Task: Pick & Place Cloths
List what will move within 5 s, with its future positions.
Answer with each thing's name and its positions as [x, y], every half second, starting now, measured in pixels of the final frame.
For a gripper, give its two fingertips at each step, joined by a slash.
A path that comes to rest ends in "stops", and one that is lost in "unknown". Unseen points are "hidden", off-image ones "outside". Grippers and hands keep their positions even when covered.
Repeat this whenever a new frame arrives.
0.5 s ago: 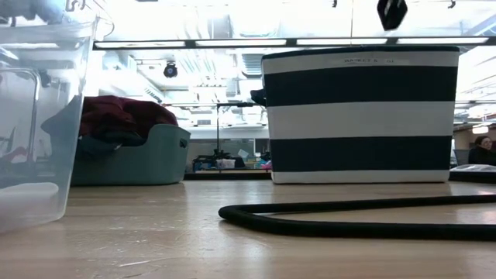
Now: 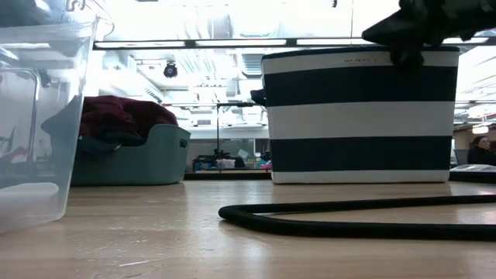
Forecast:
robot's left gripper: outside [92, 6]/[91, 5] [101, 32]/[100, 32] [101, 37]/[100, 36] stops
robot's right gripper: [361, 37]/[361, 37] [386, 32]/[386, 32] [386, 38]/[386, 38] stops

